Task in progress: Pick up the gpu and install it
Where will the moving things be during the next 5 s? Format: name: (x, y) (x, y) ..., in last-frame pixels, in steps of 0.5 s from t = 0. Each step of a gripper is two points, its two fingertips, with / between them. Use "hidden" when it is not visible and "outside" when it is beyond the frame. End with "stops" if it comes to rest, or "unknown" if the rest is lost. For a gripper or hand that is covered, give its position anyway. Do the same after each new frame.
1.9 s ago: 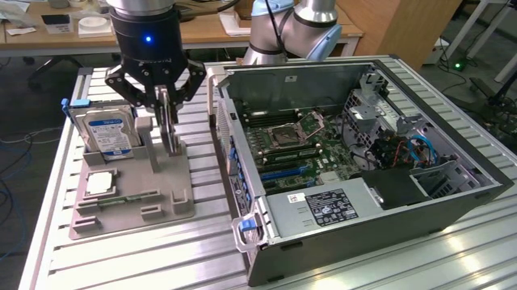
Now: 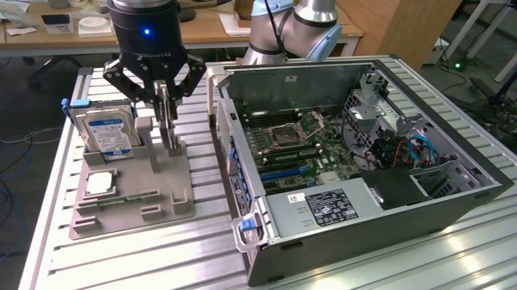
graphics card: (167, 116) (167, 113) (166, 109) (165, 105) (164, 100) (163, 95) (162, 89) (162, 86) (163, 85) stops
gripper: (173, 117)/(161, 118) (173, 115)/(160, 117) (172, 113)/(160, 114) (172, 109)/(159, 110) (171, 104)/(158, 106) (170, 100)/(157, 101) (169, 95)/(156, 97) (169, 90)/(155, 92) stops

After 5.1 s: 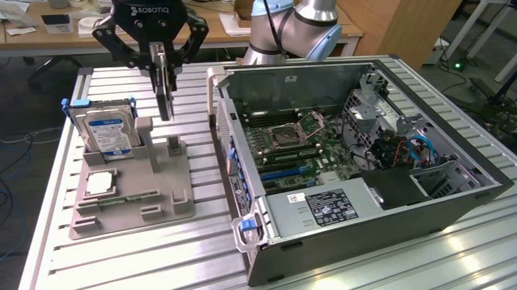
graphics card: (164, 82) (168, 81) (170, 81) (172, 81) (175, 81) (178, 80) (180, 80) (183, 80) (185, 80) (187, 79) (190, 79)
gripper: (171, 89)/(158, 90) (176, 88)/(163, 89) (178, 88)/(165, 89) (180, 88)/(167, 89) (182, 88)/(169, 89) (185, 87)/(172, 89) (187, 87)/(174, 88) (189, 87)/(176, 88) (191, 87)/(178, 88) (193, 87)/(180, 88) (195, 87)/(183, 88)

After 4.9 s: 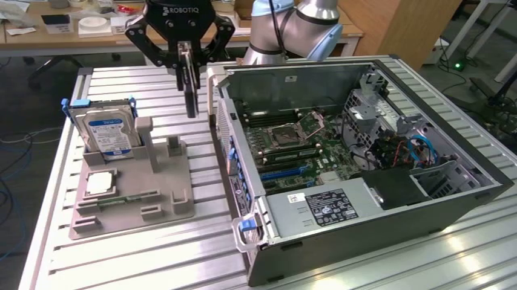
graphics card: (190, 79) (193, 79) (195, 78) (199, 78) (203, 78) (206, 77) (210, 77) (214, 77) (218, 77) (222, 77) (227, 77)
gripper: (195, 87)/(182, 88) (197, 86)/(185, 88) (200, 86)/(187, 87) (203, 86)/(191, 87) (206, 86)/(194, 87) (210, 85)/(197, 86) (213, 85)/(201, 86) (216, 85)/(204, 86) (220, 85)/(208, 86) (224, 84)/(212, 85) (228, 84)/(216, 85)

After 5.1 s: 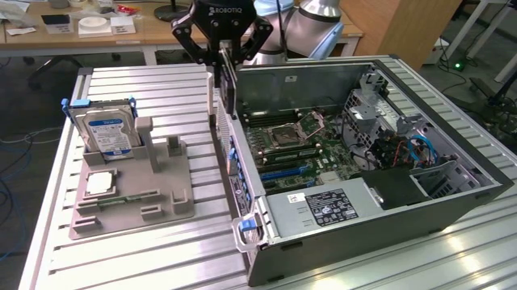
graphics card: (228, 77) (232, 77) (237, 77) (242, 77) (245, 77) (249, 77) (252, 77) (256, 77) (260, 77) (263, 76) (267, 76)
gripper: (229, 84)/(217, 85) (233, 83)/(222, 84) (237, 83)/(226, 84) (241, 83)/(229, 84) (245, 83)/(233, 83) (248, 82)/(236, 83) (251, 82)/(240, 83) (255, 82)/(244, 83) (258, 81)/(247, 82) (262, 81)/(251, 82) (265, 81)/(254, 82)

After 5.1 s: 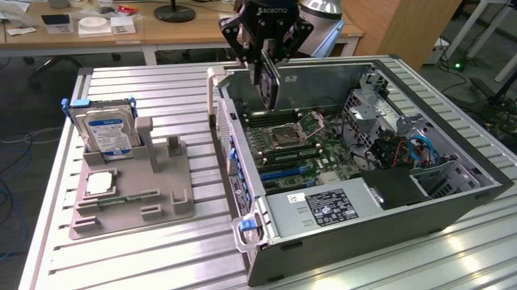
graphics card: (268, 76) (273, 76) (277, 76) (281, 76) (284, 76) (290, 75) (296, 75) (302, 75) (309, 74) (314, 74) (322, 73)
gripper: (266, 81)/(255, 82) (271, 81)/(260, 81) (275, 80)/(265, 81) (279, 80)/(268, 81) (281, 80)/(271, 81) (286, 79)/(276, 80) (292, 79)/(281, 80) (298, 79)/(288, 79) (304, 78)/(294, 79) (308, 78)/(299, 79) (317, 77)/(307, 78)

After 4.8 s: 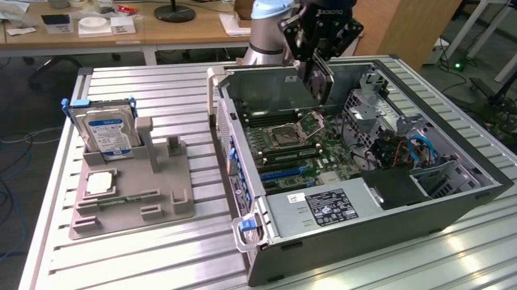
graphics card: (318, 73) (326, 73) (333, 72) (339, 72) (345, 72) (348, 72) stops
gripper: (313, 78)/(303, 78) (321, 77)/(311, 78) (327, 77)/(318, 77) (335, 76)/(325, 77) (344, 76)/(335, 76) stops

